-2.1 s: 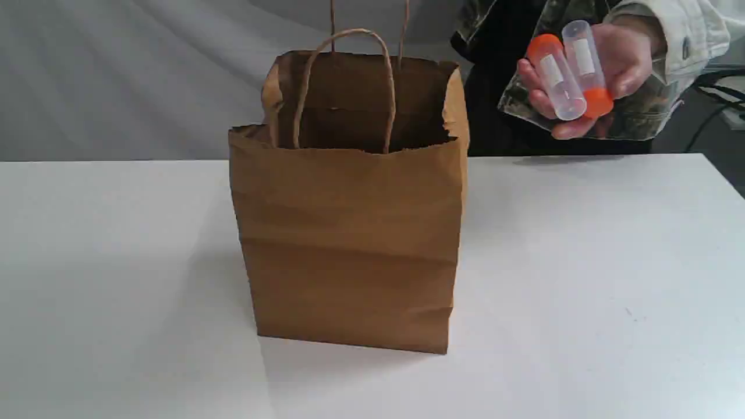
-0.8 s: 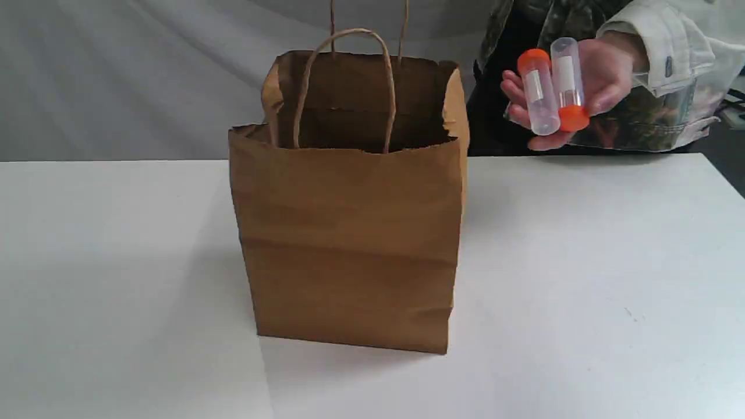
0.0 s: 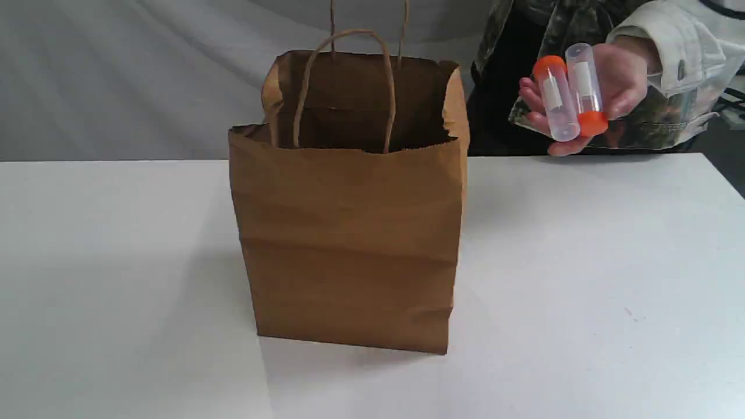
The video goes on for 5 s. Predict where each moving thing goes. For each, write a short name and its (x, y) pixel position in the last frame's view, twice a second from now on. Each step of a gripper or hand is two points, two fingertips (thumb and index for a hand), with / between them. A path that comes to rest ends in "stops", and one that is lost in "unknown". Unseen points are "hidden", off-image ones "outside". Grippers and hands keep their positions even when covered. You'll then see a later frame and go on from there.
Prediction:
brown paper bag: (352, 200) (352, 200) (350, 199) (349, 197) (350, 197) (351, 196) (348, 200) (330, 212) (303, 229) (290, 242) (297, 243)
clear tube with orange cap: (556, 98) (556, 102) (555, 103) (554, 104) (555, 105) (555, 106) (555, 107) (557, 98) (559, 83) (556, 74) (558, 74)
clear tube with orange cap: (585, 90) (585, 92) (584, 94) (583, 94) (584, 95) (584, 95) (584, 95) (586, 88) (588, 75) (585, 69) (585, 69)
left gripper: outside outside outside outside outside outside outside outside (285, 30)/(285, 48) (321, 69)/(320, 88) (305, 44)/(305, 63)
right gripper: outside outside (423, 98)/(453, 99) (421, 116)/(448, 122) (427, 115)/(449, 122) (432, 113)/(451, 121) (432, 117)/(449, 125) (413, 134)/(431, 140) (384, 155)/(404, 160) (377, 157)/(396, 163) (389, 160)/(407, 166)
hand on the right: (609, 115)/(551, 151) (608, 118)/(550, 154) (606, 120)/(547, 155) (606, 120)/(546, 155) (607, 121)/(548, 156) (607, 121)/(549, 157) (608, 122)/(549, 158) (610, 115)/(550, 149) (611, 103)/(550, 132) (608, 97)/(544, 126) (609, 97)/(545, 126)

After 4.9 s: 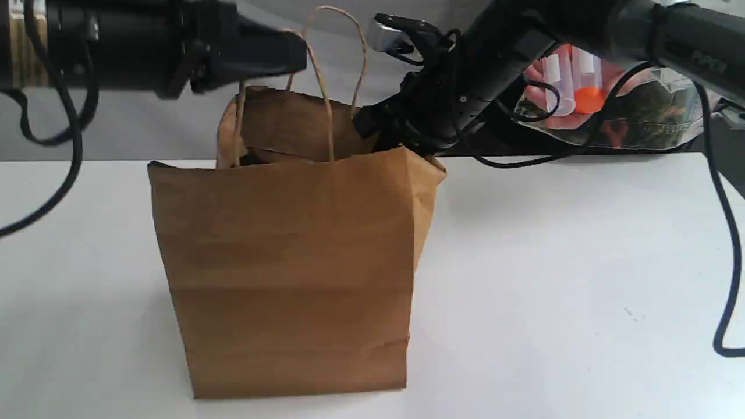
brown paper bag: (294, 243) (308, 240) (318, 236) (316, 229) (324, 214) (341, 201) (346, 186) stops
left gripper: (305, 44)/(305, 63) outside outside outside (362, 17)/(361, 37) (355, 80)/(353, 99) (351, 84)/(349, 103) (353, 61)/(352, 79) outside outside outside
right gripper: (382, 161)/(400, 166) (418, 160)/(434, 166) (447, 159)/(461, 165) (444, 155)/(458, 161) (425, 132)/(440, 139) (410, 112)/(428, 117) (404, 106)/(425, 108) (396, 95)/(427, 95) outside (477, 23)/(484, 36) (565, 16)/(573, 32)
hand on the right: (609, 97)/(545, 126) outside outside (584, 62)/(608, 76) (622, 95)/(636, 108) (577, 107)/(586, 126) (540, 101)/(547, 111) (525, 95)/(533, 103) (526, 94)/(532, 101) (525, 92)/(533, 112) (522, 91)/(530, 117)
hand on the left: outside outside outside outside (433, 49)/(425, 63) (404, 45)/(394, 59) (372, 50)/(364, 64) outside outside outside outside

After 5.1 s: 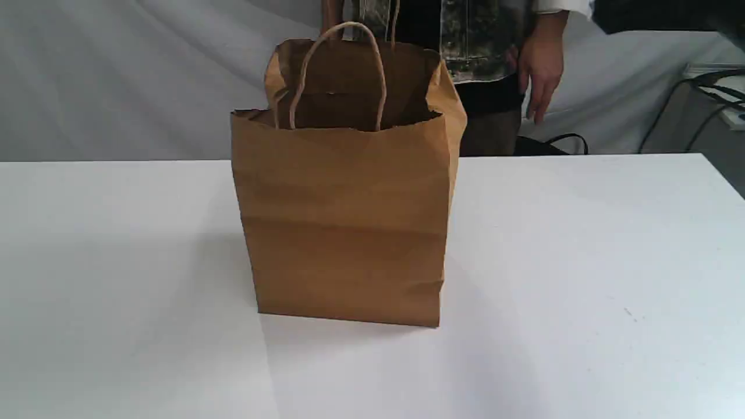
hand on the right: (521, 91)/(529, 118) (508, 86)/(519, 104) outside outside outside outside (216, 99)/(222, 125) (251, 84)/(263, 105) (229, 84)/(237, 110) (239, 87)/(251, 102) (301, 50)/(317, 60)

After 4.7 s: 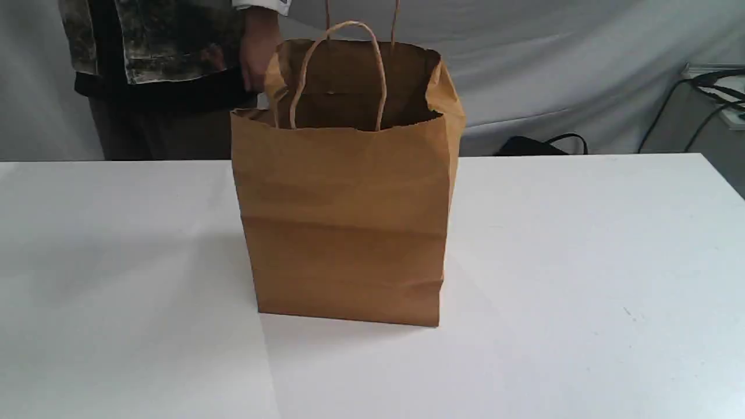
hand on the right: (247, 87)/(260, 98) (328, 31)/(346, 41) outside (312, 3)/(325, 7) (320, 8)/(332, 11) outside outside (332, 13)/(347, 17) outside outside (267, 36)/(283, 38)
hand on the left: outside (41, 41)/(9, 50) outside (5, 23)/(1, 36) outside outside outside outside outside (12, 26)/(4, 42) (64, 54)/(62, 68)

